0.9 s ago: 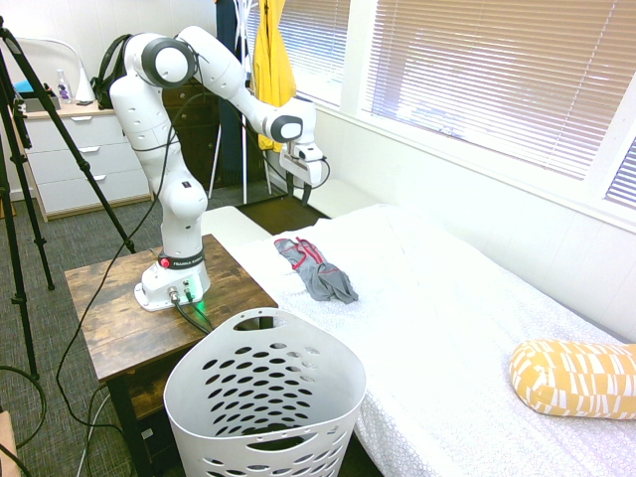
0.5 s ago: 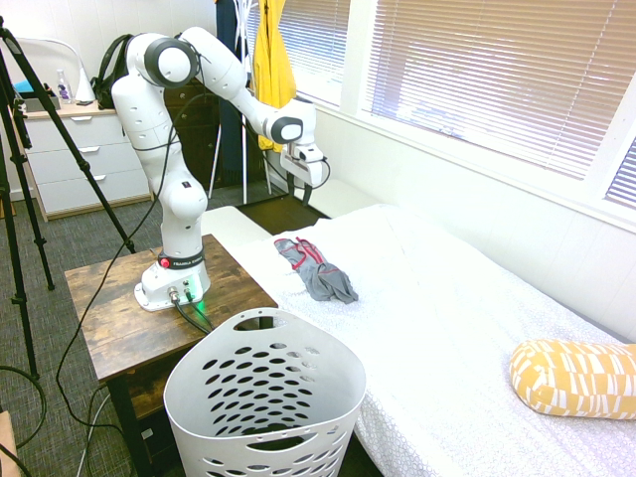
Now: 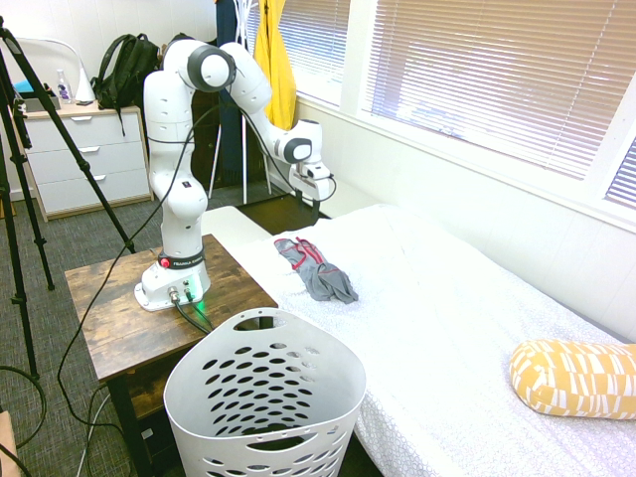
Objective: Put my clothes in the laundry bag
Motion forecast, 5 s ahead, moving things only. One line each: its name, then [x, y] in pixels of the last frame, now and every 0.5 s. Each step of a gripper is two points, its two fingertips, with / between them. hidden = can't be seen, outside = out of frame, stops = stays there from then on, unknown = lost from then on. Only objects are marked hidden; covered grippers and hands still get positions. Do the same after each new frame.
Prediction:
gray garment with red trim: [317, 271] [317, 271] [317, 271] [317, 271] [317, 271] [317, 272] [317, 272] [318, 272] [318, 271] [321, 259] [323, 226]
gripper: [315, 220]/[303, 212] [313, 245]/[301, 237] [313, 256]/[300, 251] [312, 262]/[299, 258] [318, 271]/[305, 267] [323, 273]/[312, 269] [319, 275]/[313, 273] [316, 273]/[315, 273] [313, 264]/[313, 264] [319, 229]/[319, 229] [337, 169]/[337, 169]

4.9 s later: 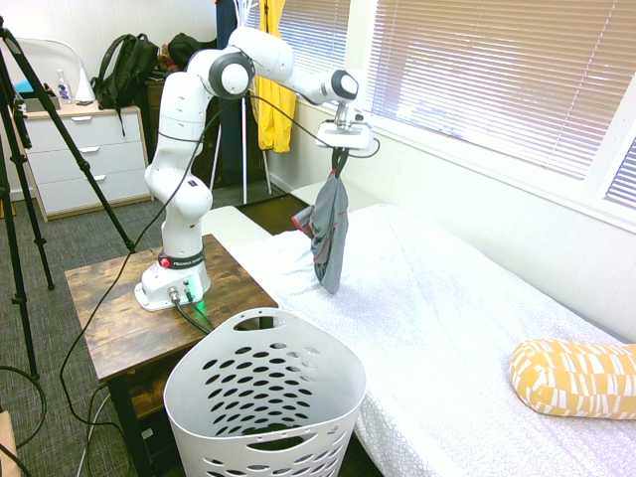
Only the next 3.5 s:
gray garment with red trim: [326, 227] [304, 222] [286, 247] [272, 316] [259, 386] [258, 434] [264, 444] [264, 444]
gripper: [337, 176]/[337, 176] [324, 131]/[324, 131] [275, 136]/[275, 136] [228, 250]/[228, 250] [240, 318]/[240, 318] [247, 331]/[247, 331] [323, 259]/[309, 252] [335, 191]/[321, 183]

